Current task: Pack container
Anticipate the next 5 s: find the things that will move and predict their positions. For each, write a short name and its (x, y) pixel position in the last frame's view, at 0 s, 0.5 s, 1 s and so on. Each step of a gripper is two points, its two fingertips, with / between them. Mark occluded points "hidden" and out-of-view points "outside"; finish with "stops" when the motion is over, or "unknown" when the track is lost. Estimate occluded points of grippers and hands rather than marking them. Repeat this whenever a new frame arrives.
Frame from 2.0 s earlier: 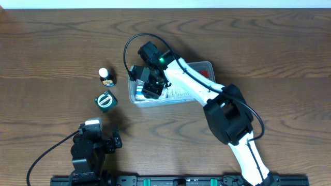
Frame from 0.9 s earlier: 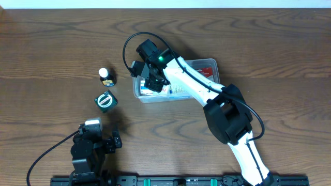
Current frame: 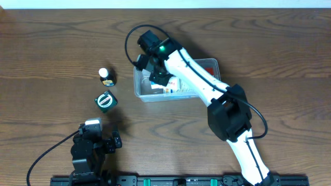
Panadol box: (165, 83) (175, 80) (177, 83) (179, 85) (179, 86) (179, 86) (183, 87) stops
robot's left gripper: (91, 121)/(117, 120) (91, 121)/(117, 120) (91, 121)/(117, 120) (91, 121)/(117, 120) (91, 121)/(117, 120) (91, 121)/(117, 120) (91, 121)/(117, 120) (91, 121)/(117, 120) (91, 121)/(117, 120) (91, 121)/(117, 120) (95, 115)/(121, 115)
robot's right gripper: (161, 78)/(161, 78) (172, 75)/(172, 75) (173, 80)/(175, 76) (164, 76)/(164, 76) (156, 79)/(156, 79) (160, 77)/(160, 77) (164, 86)/(164, 86) (163, 89)/(164, 88) (170, 54)/(177, 50) (243, 32)/(272, 38) (249, 32)/(277, 39)

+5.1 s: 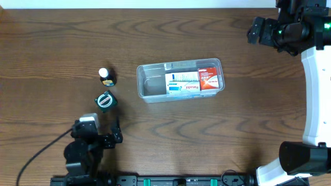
robot's left gripper: (92, 113)/(119, 113) (78, 75)/(107, 71) (86, 60)/(112, 56) (92, 63)/(114, 59) (94, 66)/(111, 63) (100, 61)/(116, 60) (98, 63)/(112, 62) (99, 66)/(112, 65) (101, 66)/(112, 65) (103, 67)/(111, 66) (103, 68)/(110, 67)

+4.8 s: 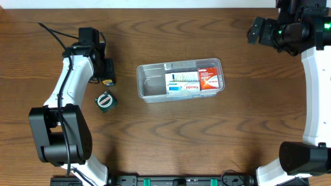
dark bottle with white cap: (107, 78) hidden hidden hidden hidden hidden hidden (157, 75) stops
robot's left gripper: (103, 67)/(111, 66) (99, 64)/(106, 64) (126, 64)/(134, 66) (155, 67)/(162, 69) (159, 66)/(166, 68) (155, 64)/(170, 68) (147, 67)/(165, 72) (101, 83)/(123, 81) (99, 97)/(117, 90) (101, 102)/(117, 92) (100, 99)/(114, 91)

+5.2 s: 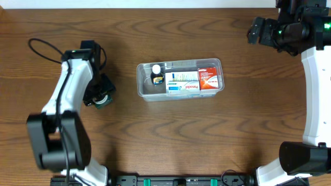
small green box with round label: (101, 98) hidden hidden hidden hidden (157, 88) stops
robot's left gripper: (97, 96)/(112, 88) (121, 73)/(138, 70) (141, 74)/(158, 74) (141, 74)/(158, 75) (150, 78)/(167, 79) (146, 79)/(167, 80) (126, 73)/(149, 71) (63, 87)/(93, 76) (53, 89)/(84, 77) stops
robot's right gripper: (249, 33)/(277, 40) (249, 33)/(277, 40) (249, 33)/(277, 40) (249, 33)/(277, 40) (249, 33)/(277, 40) (249, 33)/(277, 40) (249, 33)/(277, 40) (249, 33)/(277, 40) (249, 33)/(277, 40) (246, 33)/(274, 39) (228, 48)/(262, 37)

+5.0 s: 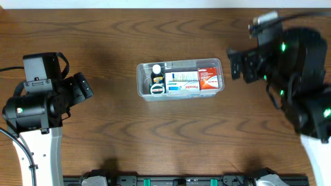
robot's left gripper: (53, 89)/(84, 76) (53, 89)/(84, 76) (53, 89)/(84, 76) (53, 89)/(84, 76) (53, 89)/(84, 77) (53, 89)/(84, 76) (48, 96)/(81, 83) (63, 106)/(92, 96) (80, 118)/(106, 111) (89, 120)/(114, 115) (89, 120)/(114, 115)
robot's right gripper: (228, 50)/(263, 39) (236, 97)/(267, 89) (240, 114)/(269, 111) (236, 120)/(263, 117) stops

